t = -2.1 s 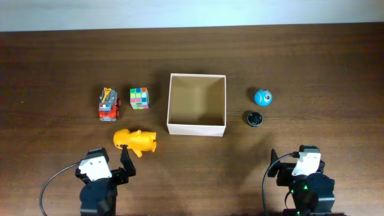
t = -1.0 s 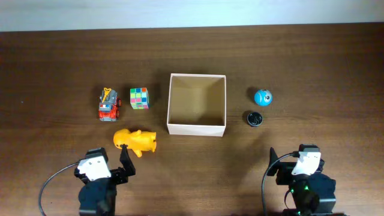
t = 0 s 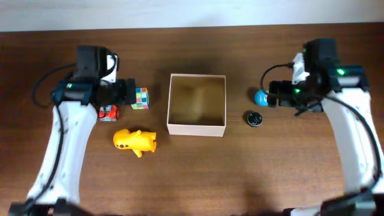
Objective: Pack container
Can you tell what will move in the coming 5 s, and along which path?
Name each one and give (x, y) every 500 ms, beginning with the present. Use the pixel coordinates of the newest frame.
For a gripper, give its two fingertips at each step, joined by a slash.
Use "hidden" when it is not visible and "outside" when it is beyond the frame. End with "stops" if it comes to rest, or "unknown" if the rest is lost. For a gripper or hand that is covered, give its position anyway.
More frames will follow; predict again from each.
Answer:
red and grey toy truck: (109, 104) (109, 104) (109, 104) (111, 104) (111, 83) (154, 79) (185, 84) (185, 94) (184, 100) stops
robot's left gripper: (100, 93)/(132, 92) (90, 101)/(120, 100) (96, 111)/(123, 110) (105, 115)/(120, 115) (100, 95)/(118, 95) (161, 77)/(179, 79) (181, 99)/(198, 101) (178, 107)/(197, 108) (169, 96)/(194, 98) (121, 82)/(153, 84) (123, 88)/(152, 85)

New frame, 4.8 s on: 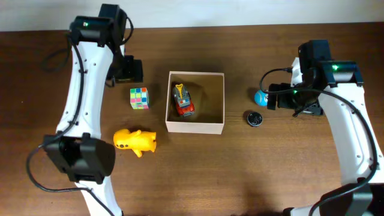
multicolored puzzle cube: (139, 98) hidden hidden hidden (140, 98) hidden hidden (212, 97) stops
robot's left gripper: (106, 84)/(138, 81) (133, 100)/(157, 98) (131, 107)/(152, 106) (130, 105)/(152, 104) (133, 101)/(148, 100) (146, 63)/(164, 65) (200, 79)/(216, 82) (199, 94)/(221, 98) (170, 76)/(199, 83) (102, 93)/(137, 95) (126, 137)/(154, 137)

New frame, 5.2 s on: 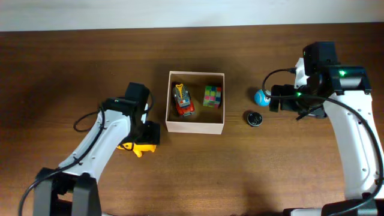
yellow rubber animal toy: (136, 141) (136, 141) (159, 103) (177, 86) (187, 102) (195, 114) stops
blue ball: (263, 98) (263, 98) (263, 98) (263, 98) (263, 98) (263, 98) (263, 98) (262, 98) (258, 99) (255, 99) (249, 93)
robot's left gripper: (128, 141)/(155, 141) (142, 144)/(142, 144) (141, 106)/(142, 106) (191, 86)/(192, 86) (201, 108)/(216, 109) (186, 90)/(208, 93) (89, 90)/(125, 82) (46, 114)/(80, 97) stops
robot's right gripper: (271, 105)/(303, 110) (271, 104)/(302, 109) (271, 104)/(302, 109) (271, 103)/(302, 109) (271, 104)/(302, 109) (271, 104)/(302, 109) (269, 91)/(299, 96) (257, 95)/(282, 99) (257, 97)/(272, 99) (250, 98)/(261, 100) (252, 87)/(260, 88)

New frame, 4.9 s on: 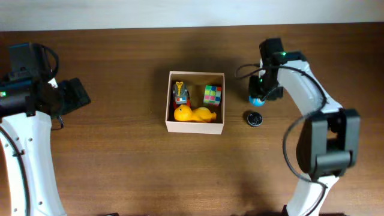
blue ball: (257, 98) (215, 72) (209, 79) (202, 85) (197, 91) stops
robot's right gripper: (253, 96)/(261, 97) (210, 74)/(220, 73) (194, 86)/(213, 82) (257, 80)/(280, 83) (252, 113)/(269, 117) (245, 117)/(262, 121) (247, 119)/(262, 122) (250, 112)/(262, 114) (224, 89)/(237, 87) (205, 103)/(218, 99) (201, 105)/(224, 98)

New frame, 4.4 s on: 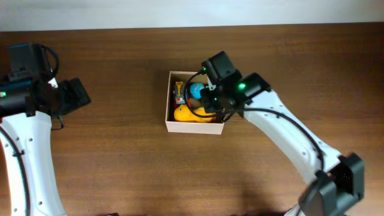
robot's right gripper: (205, 100)/(219, 97) (200, 107)/(222, 100) (214, 90)/(247, 81) (239, 99)/(277, 89) (288, 117)/(334, 111) (327, 122)/(376, 131) (316, 128)/(352, 145) (300, 143)/(332, 157) (293, 148)/(323, 160) stops

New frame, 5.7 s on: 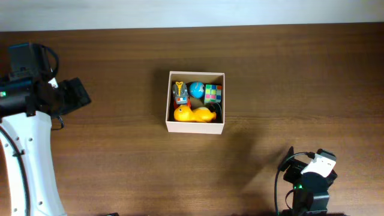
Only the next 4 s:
robot's left gripper: (46, 114)/(81, 98) (46, 114)/(81, 98) (44, 113)/(78, 96) (57, 114)/(94, 104) (91, 154)/(123, 149) (102, 159)/(132, 156) (105, 159)/(135, 157) stops

